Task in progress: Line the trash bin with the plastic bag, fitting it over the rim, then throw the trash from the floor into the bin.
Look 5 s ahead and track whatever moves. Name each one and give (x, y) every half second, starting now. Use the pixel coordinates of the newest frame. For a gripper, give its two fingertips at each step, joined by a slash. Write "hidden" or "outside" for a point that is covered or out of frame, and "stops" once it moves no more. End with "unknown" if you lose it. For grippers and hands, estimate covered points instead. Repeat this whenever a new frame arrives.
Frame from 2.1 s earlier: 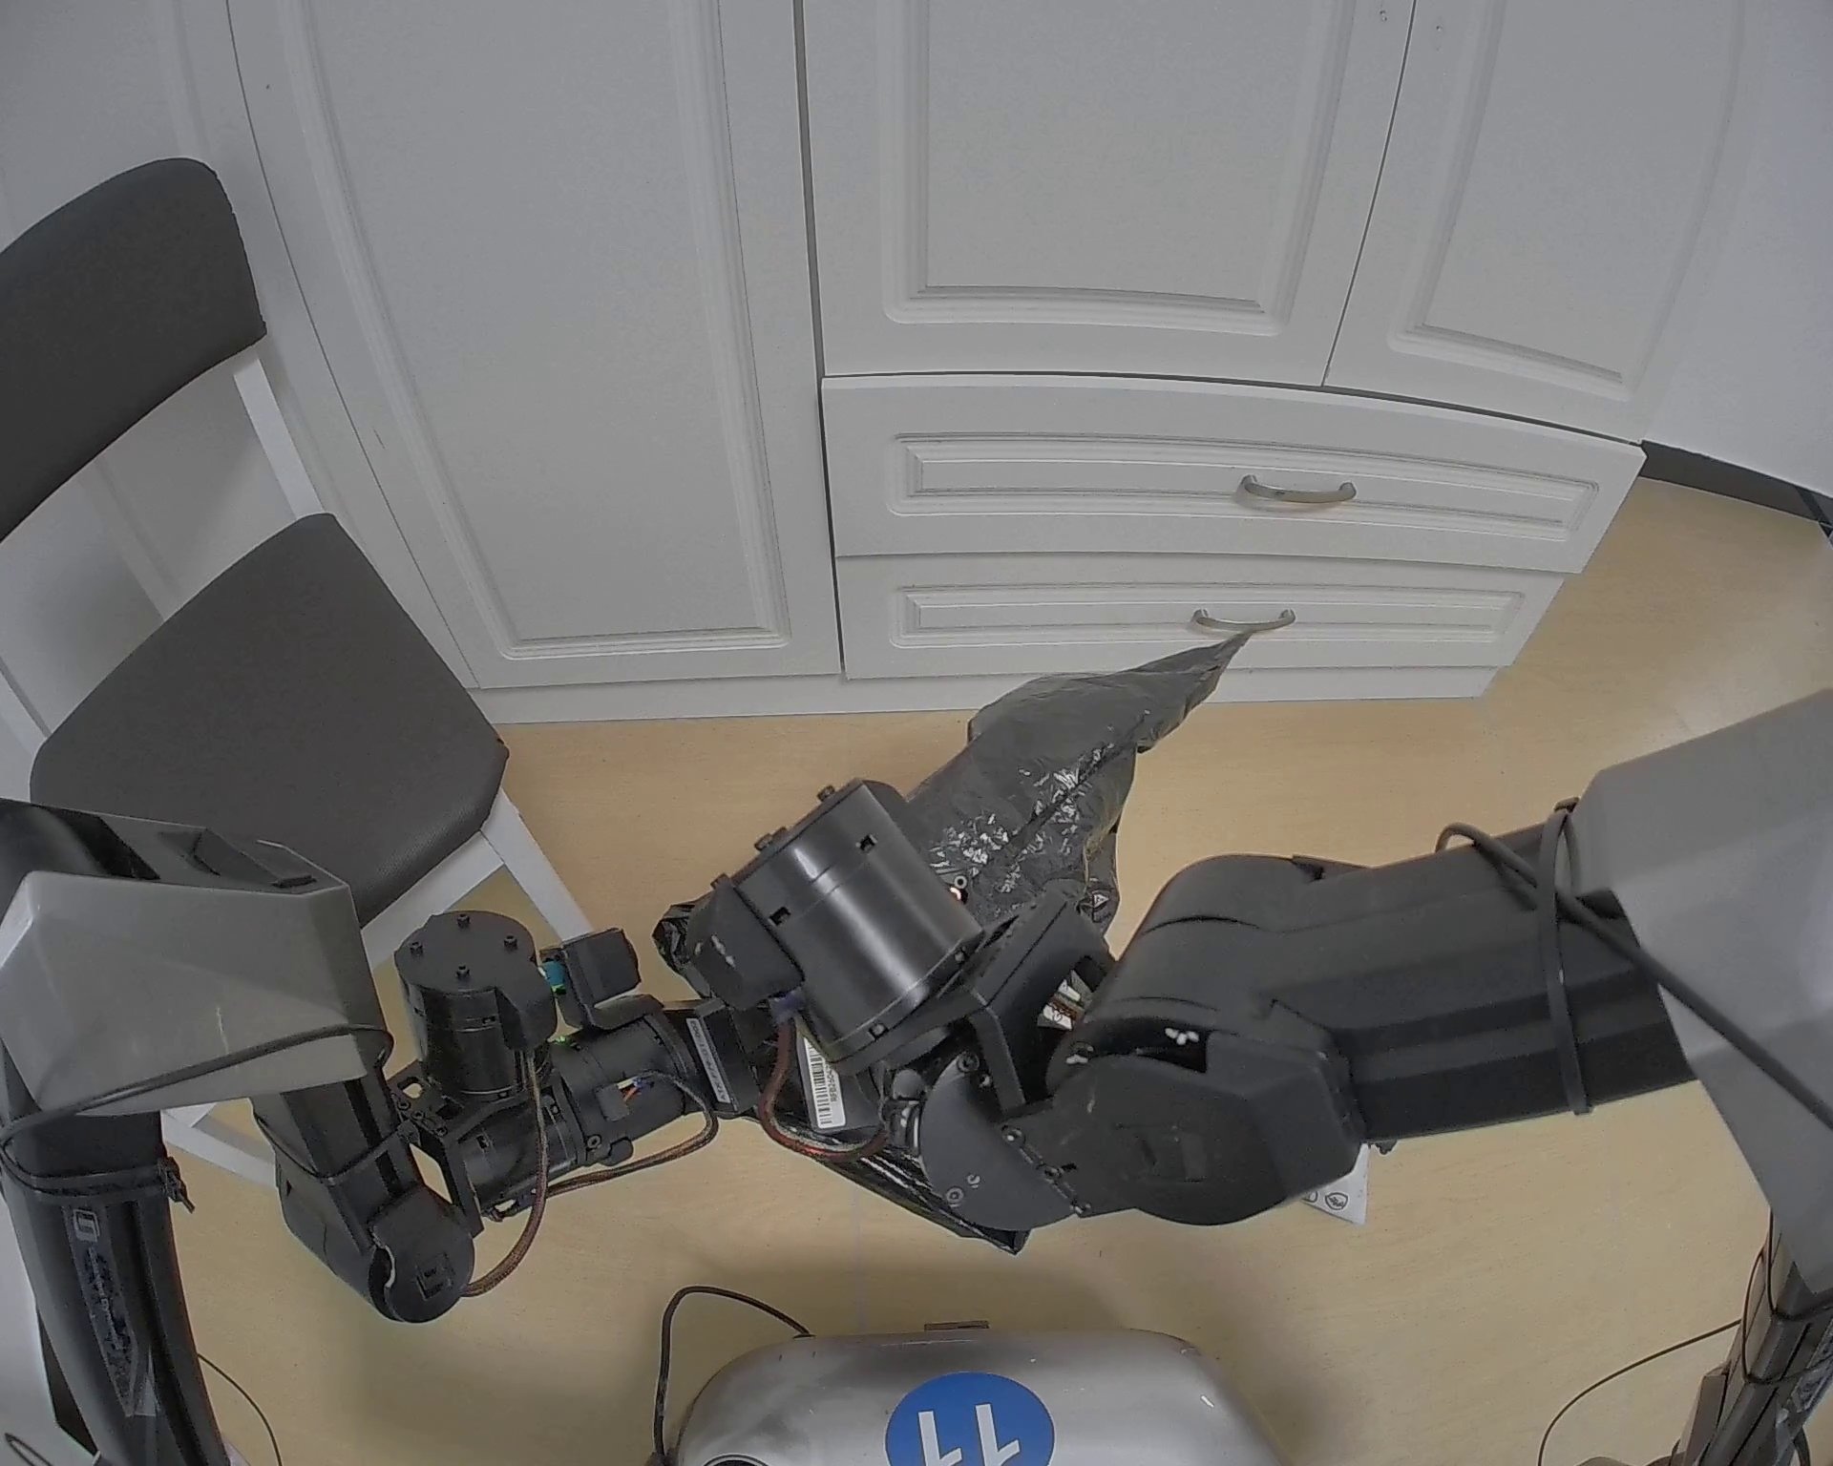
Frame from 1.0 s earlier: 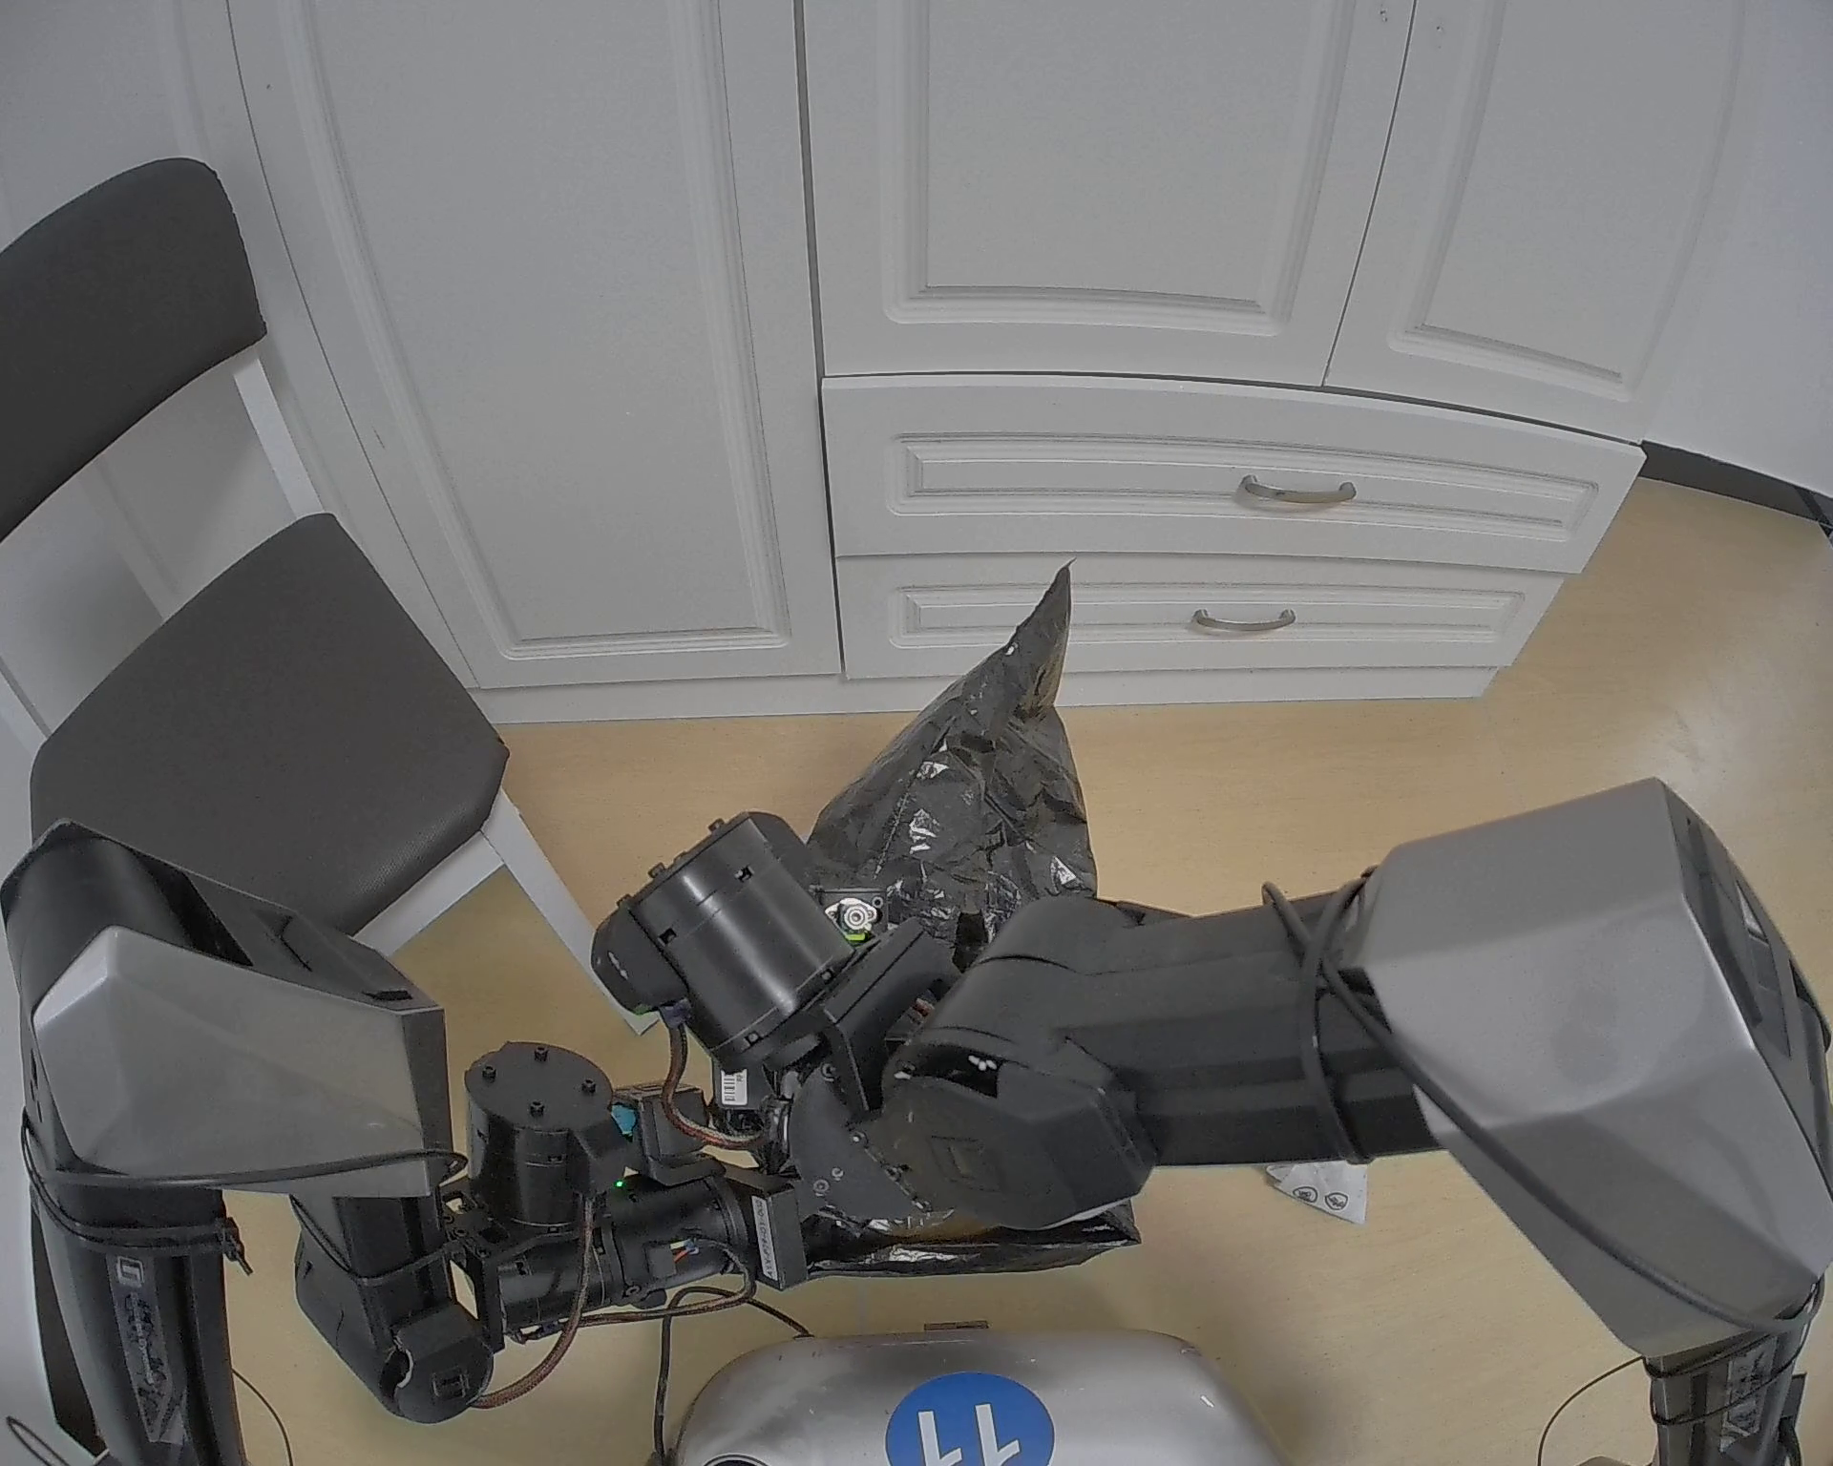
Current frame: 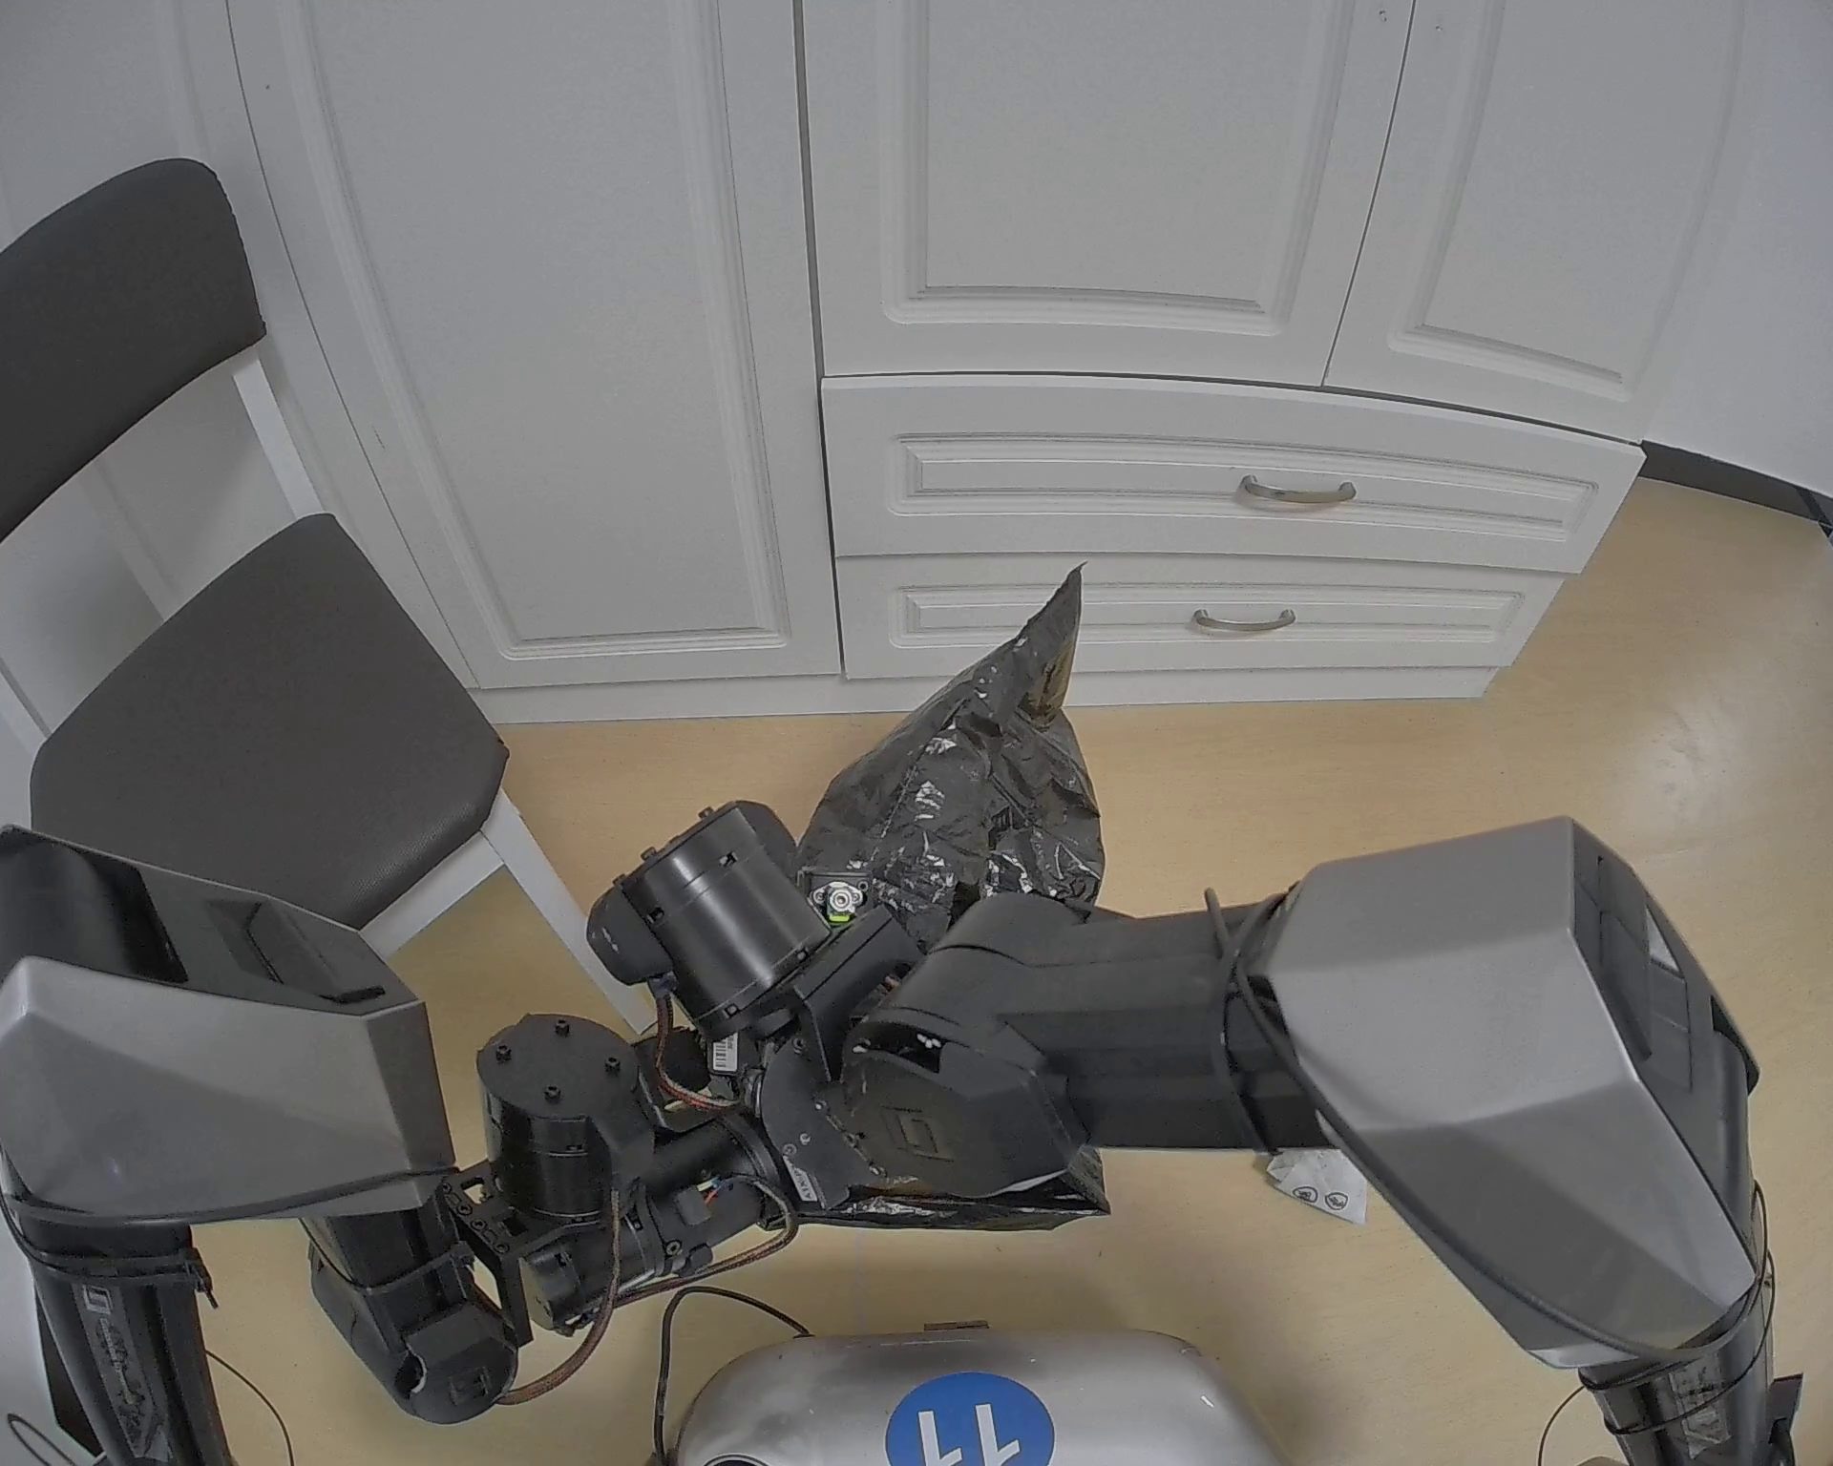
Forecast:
robot's left gripper: (812, 1100)/(933, 1077) (842, 1085)/(966, 1047) (866, 1080)/(914, 1065) (885, 1090)/(892, 1088) (884, 1081)/(890, 1079) (886, 1085)/(893, 1083) (893, 1074)/(900, 1072) (894, 1045)/(902, 1043) (897, 1053)/(904, 1052) (892, 1042)/(899, 1042) (866, 1053)/(874, 1053)
robot's right gripper: (790, 1000)/(800, 1000) (764, 1000)/(773, 1000) (768, 1000)/(778, 1000) (794, 978)/(831, 980) (813, 893)/(993, 912) (907, 855)/(1094, 883) (948, 863)/(1147, 876) (1174, 934)/(1359, 936) (1429, 964)/(1576, 954) (1512, 1009)/(1643, 979) (1527, 999)/(1656, 961)

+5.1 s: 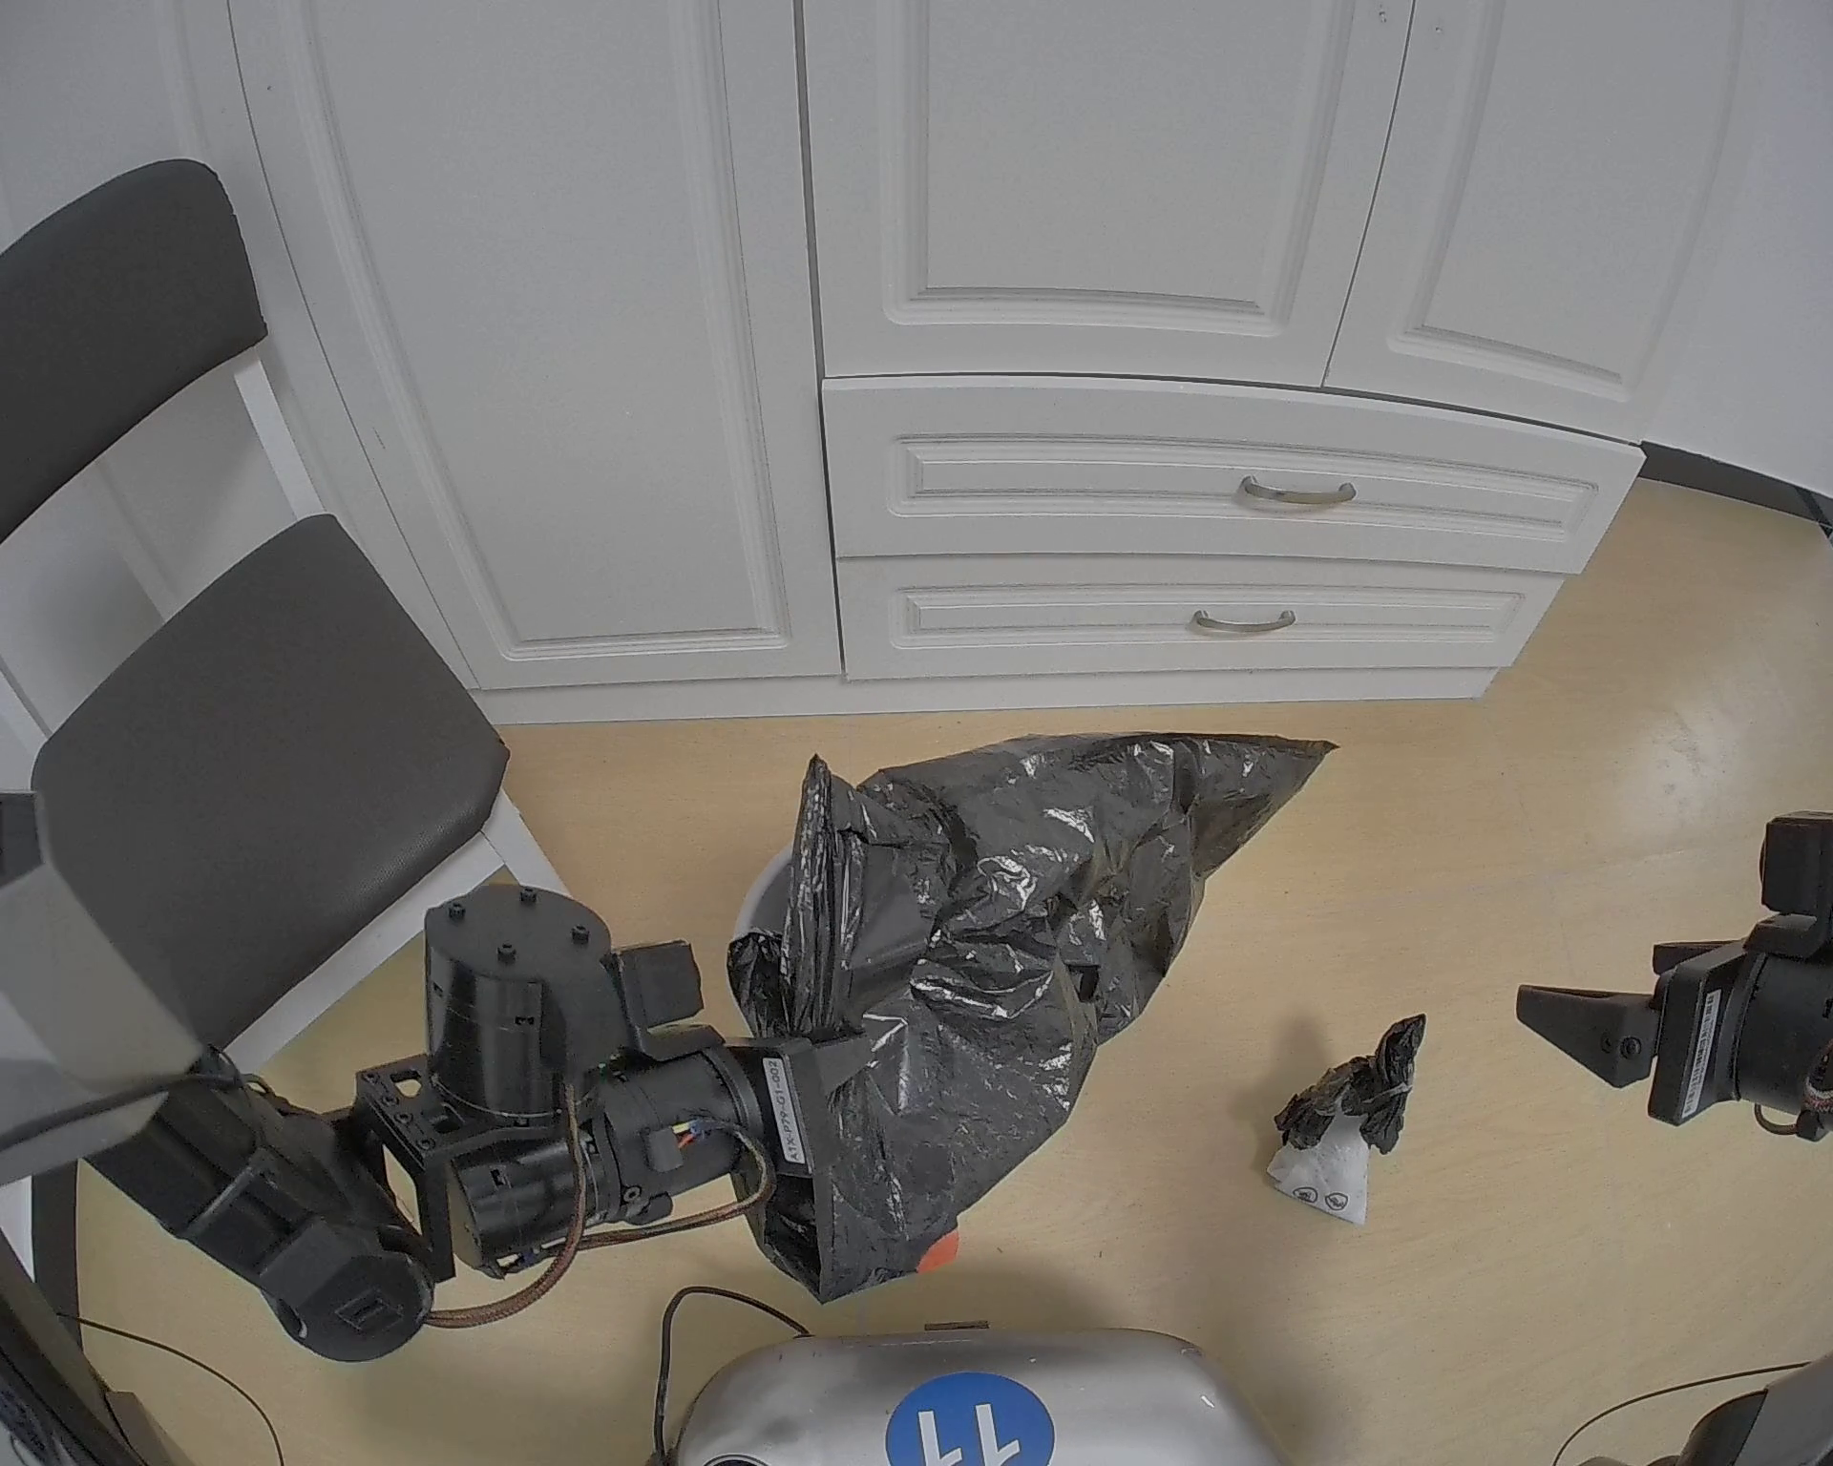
black plastic bag: (968, 971) (933, 936) (891, 830) (875, 802) (875, 802) (913, 818) (943, 833) (924, 886) (891, 951) (865, 966) (839, 982)
robot's left gripper: (857, 1045)/(865, 1045) (803, 1014)/(813, 1013) (772, 883)/(782, 881) (792, 778)/(803, 776) (822, 822)/(833, 820) (874, 813)/(885, 811) (894, 871)/(905, 869) (860, 887)/(868, 886) (832, 1000)/(839, 999) (827, 995)/(834, 994) (791, 983)/(799, 982)
robot's right gripper: (1528, 997)/(1658, 956) (1548, 961)/(1673, 922) (1497, 841)/(1620, 830) (1384, 655)/(1518, 691) (1312, 586)/(1434, 656) (1322, 616)/(1327, 620) (1246, 615)/(1251, 619) (1111, 733)/(1116, 737) (1140, 714)/(1146, 718) (1177, 670)/(1182, 674) (952, 865)/(957, 868)

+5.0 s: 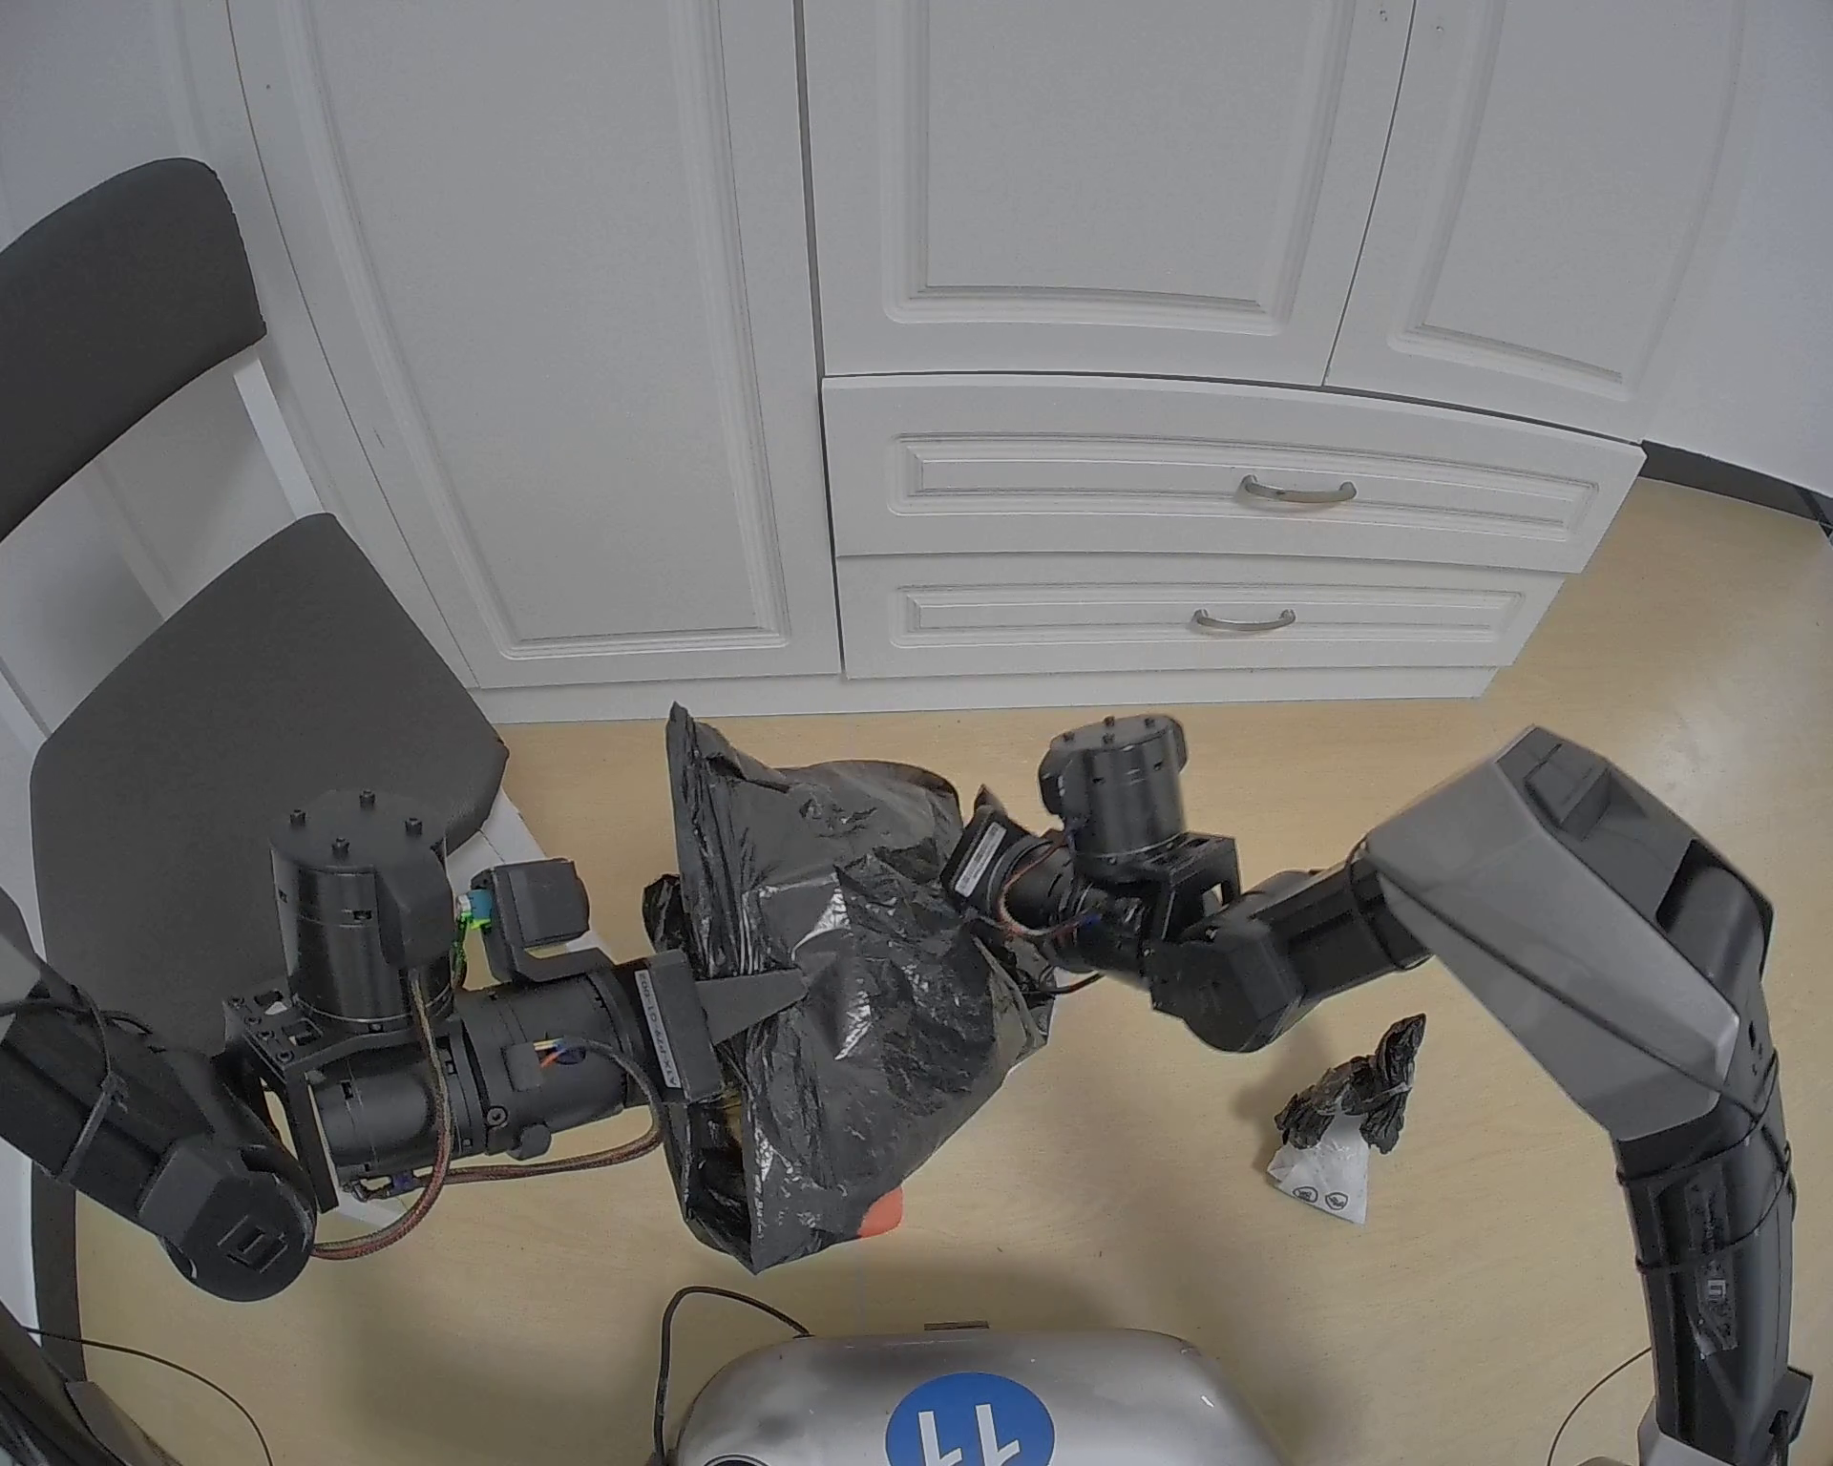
black plastic bag: (839, 982) (805, 999) (845, 968) (862, 931) (934, 916) (934, 928) (919, 939) (894, 945) (874, 959) (876, 963) (879, 976)
robot's left gripper: (791, 983)/(799, 982) (764, 982)/(771, 981) (817, 951)/(824, 949) (868, 889)/(876, 886) (1010, 856)/(1018, 854) (1011, 895)/(1019, 893) (969, 891)/(976, 888) (922, 907)/(932, 904) (809, 917)/(944, 902) (700, 935)/(843, 943) (685, 986)/(822, 987)
robot's right gripper: (952, 865)/(957, 868) (897, 945)/(902, 948) (979, 902)/(985, 905) (1046, 828)/(1052, 830) (1181, 679)/(1186, 682) (1204, 651)/(1210, 654) (1194, 659)/(1200, 662) (1171, 719)/(1177, 722) (1151, 796)/(1157, 797) (1043, 827)/(1051, 827) (977, 922)/(984, 922)

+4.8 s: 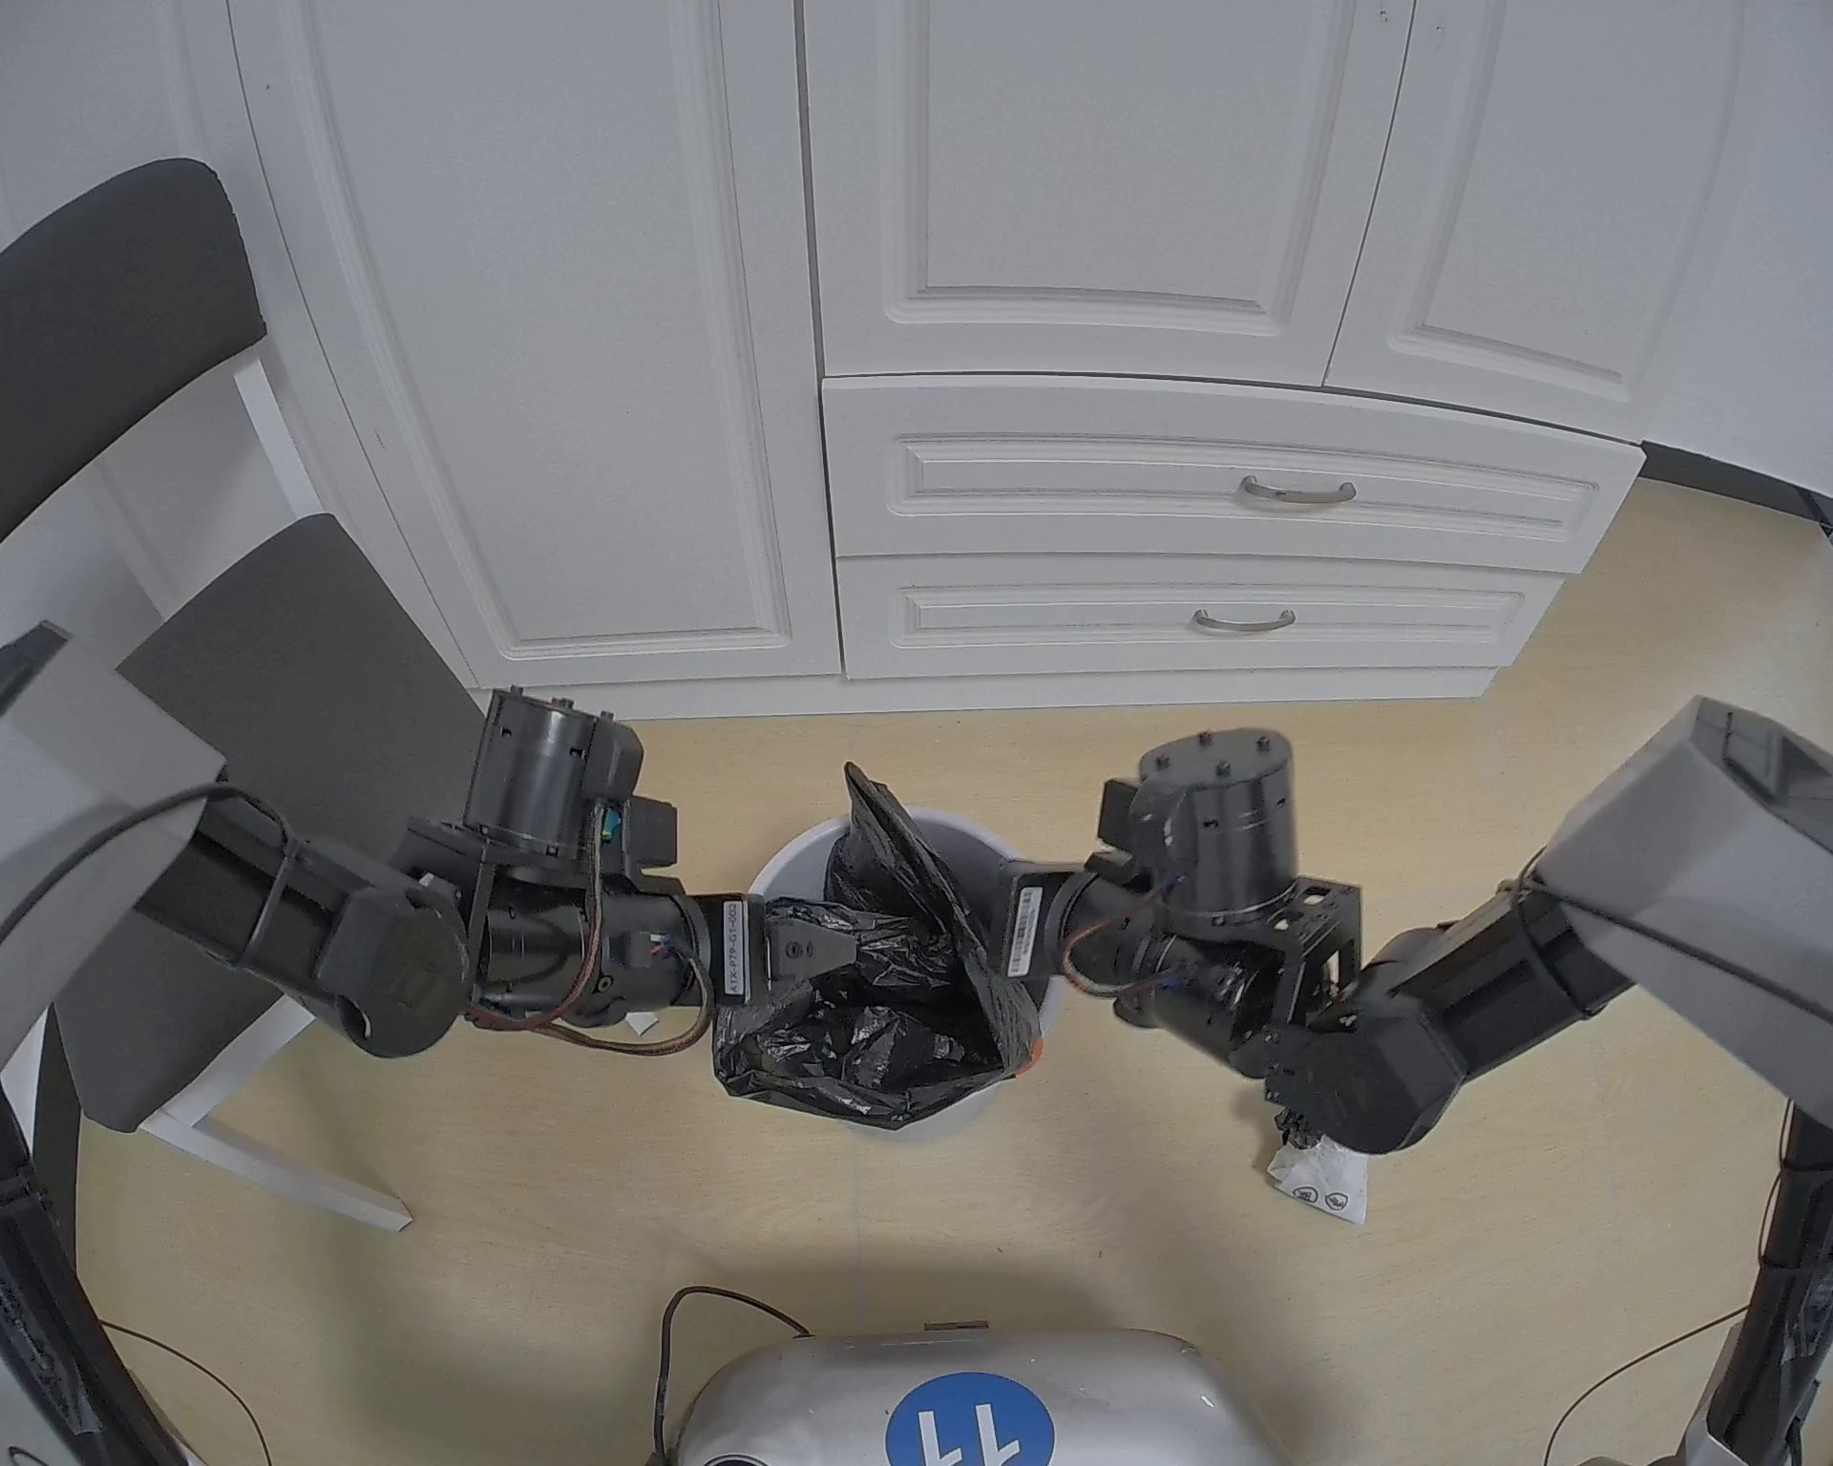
black plastic bag: (879, 976) (879, 976) (879, 976) (883, 973) (913, 974) (943, 988) (931, 996) (932, 996) (935, 994) (940, 1002) (937, 1023)
robot's left gripper: (709, 951)/(847, 949) (689, 992)/(822, 990) (678, 995)/(809, 993) (687, 991)/(817, 987) (689, 996)/(816, 992) (657, 996)/(784, 990) (655, 990)/(782, 984) (658, 995)/(786, 990) (663, 1001)/(791, 997) (667, 1012)/(793, 1008) (621, 997)/(743, 992)
robot's right gripper: (1005, 872)/(1013, 871) (959, 955)/(967, 954) (912, 967)/(1043, 939) (932, 988)/(1041, 963) (1054, 955)/(1061, 954) (1124, 1019)/(1132, 1018) (1026, 1050)/(1171, 1003) (1018, 908)/(1157, 870) (1030, 899)/(1160, 866) (1089, 897)/(1096, 896) (1173, 1004)/(1181, 1003)

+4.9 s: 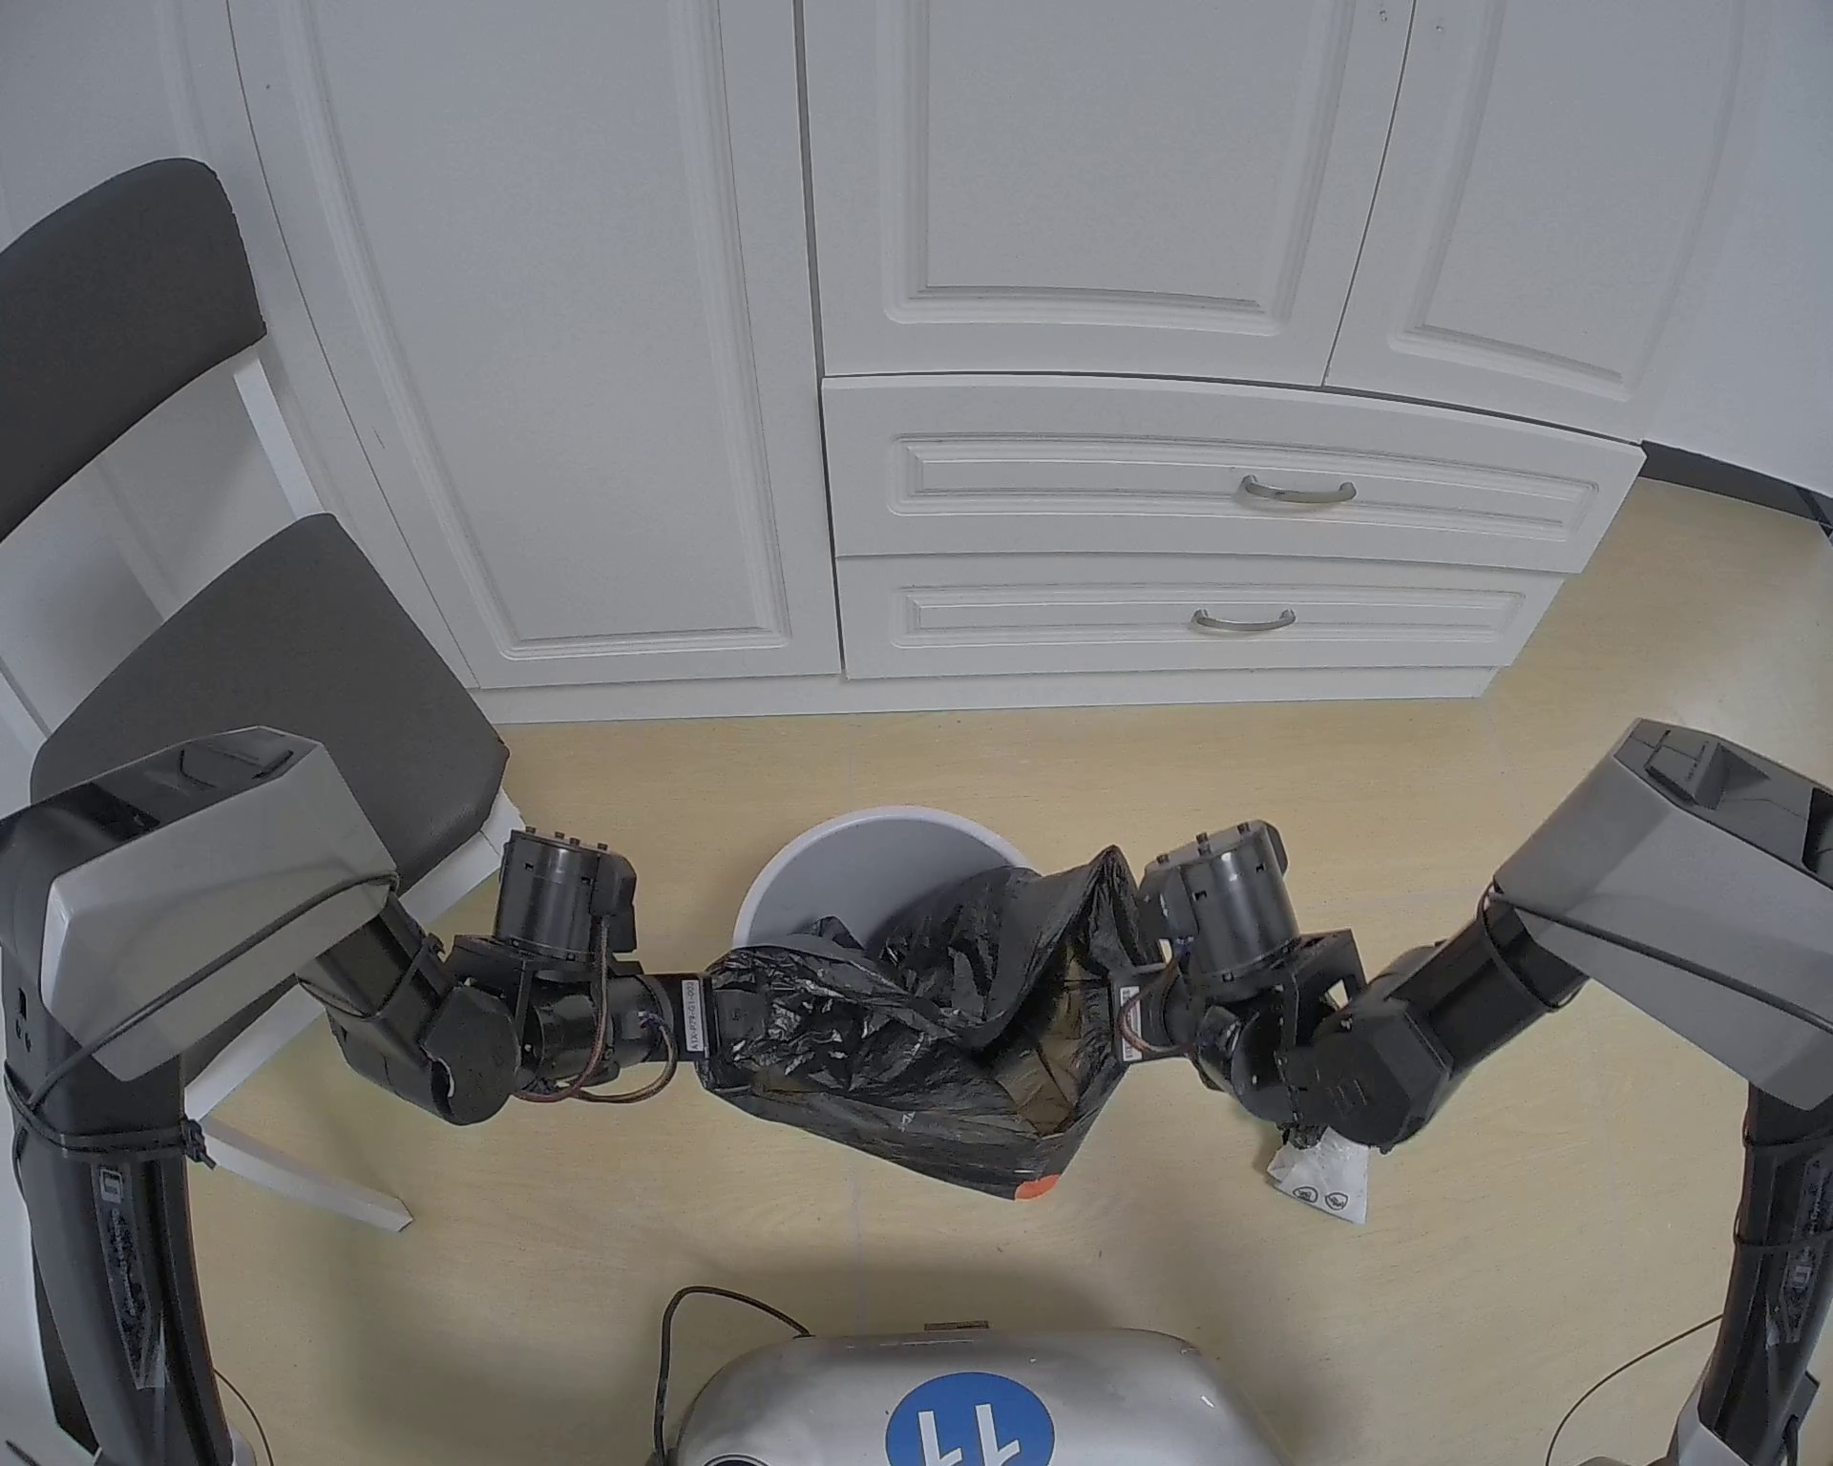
black plastic bag: (942, 1025) (916, 1014) (919, 1016) (922, 1019) (922, 1022) (917, 1033) (909, 1052) stops
robot's left gripper: (634, 1005)/(757, 1003) (587, 969)/(708, 960) (597, 975)/(719, 968) (614, 974)/(740, 970) (614, 976)/(740, 972) (604, 974)/(730, 973) (593, 981)/(719, 984) (618, 999)/(743, 1004) (616, 990)/(743, 996) (623, 1000)/(751, 1008) (626, 1008)/(753, 1018)
robot's right gripper: (1164, 980)/(1171, 978) (1161, 1107)/(1168, 1106) (1133, 1069)/(1211, 1046) (1087, 1025)/(1232, 986) (1072, 975)/(1143, 968) (1112, 1002)/(1119, 1000) (1125, 1078)/(1132, 1076) (1089, 1087)/(1121, 1079) (1112, 1101)/(1244, 1025) (964, 1012)/(1096, 903) (876, 1109)/(973, 986)

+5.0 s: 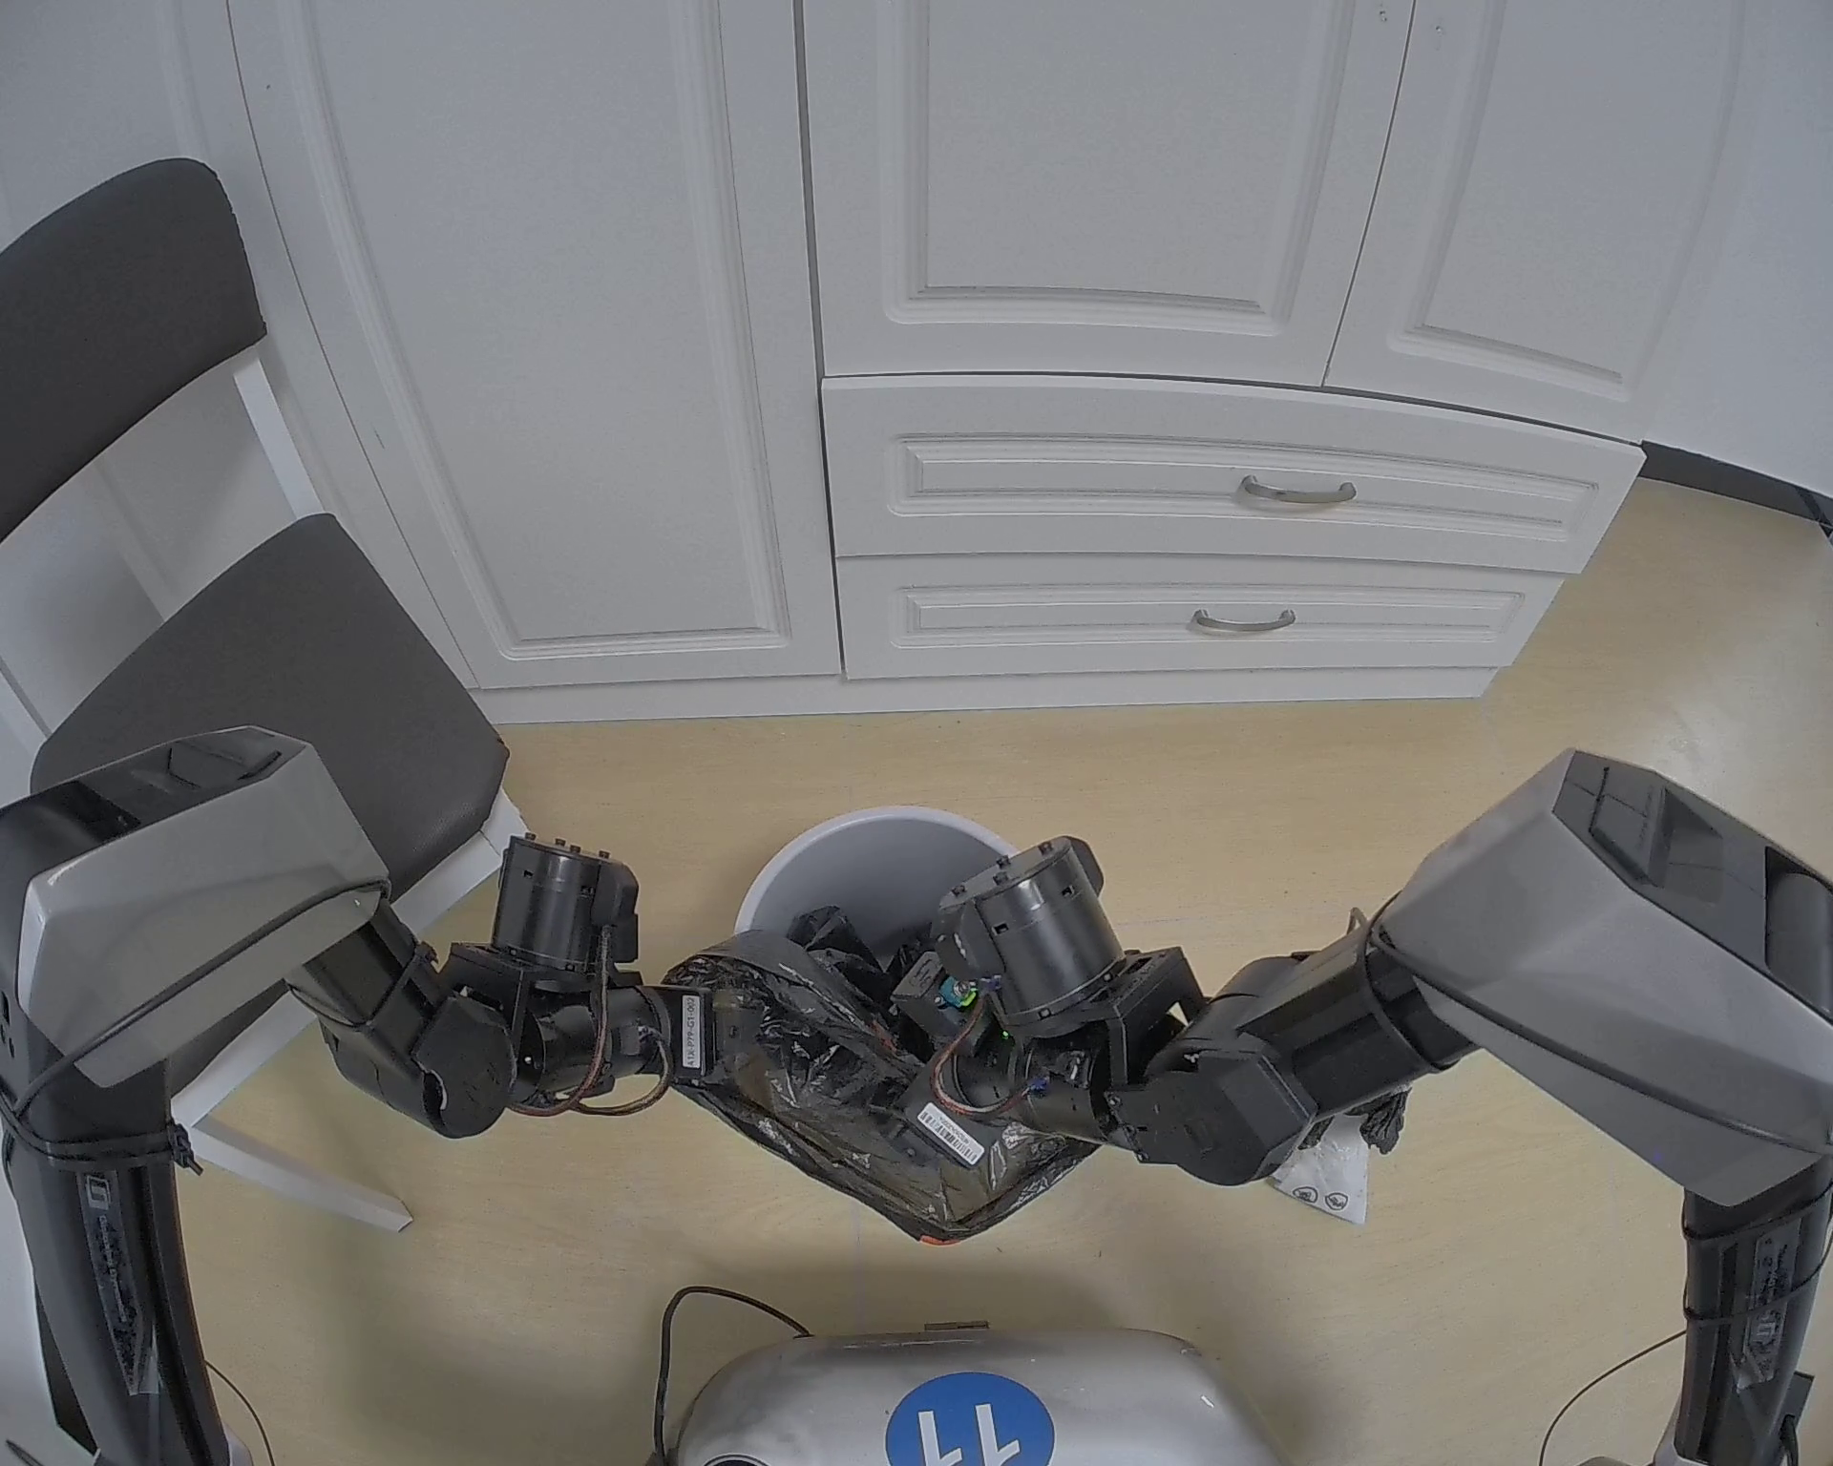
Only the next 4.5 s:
black plastic bag: (911, 1062) (902, 1048) (891, 979) (894, 975) (897, 971) (900, 968) (902, 968) (901, 960) (900, 949) (899, 939)
robot's left gripper: (626, 1008)/(753, 1018) (627, 1001)/(754, 1009) (646, 981)/(774, 985) (658, 978)/(785, 981) (658, 975)/(786, 978) (658, 964)/(783, 963) stops
robot's right gripper: (876, 1109)/(973, 986) (906, 984)/(911, 978) (923, 818)/(930, 815) (966, 756)/(998, 751) (894, 793)/(1029, 755) (986, 896)/(1120, 854) (1014, 869)/(1069, 855) (1041, 765)/(1048, 765) (1034, 786)/(1040, 786) (1014, 783)/(1021, 783)

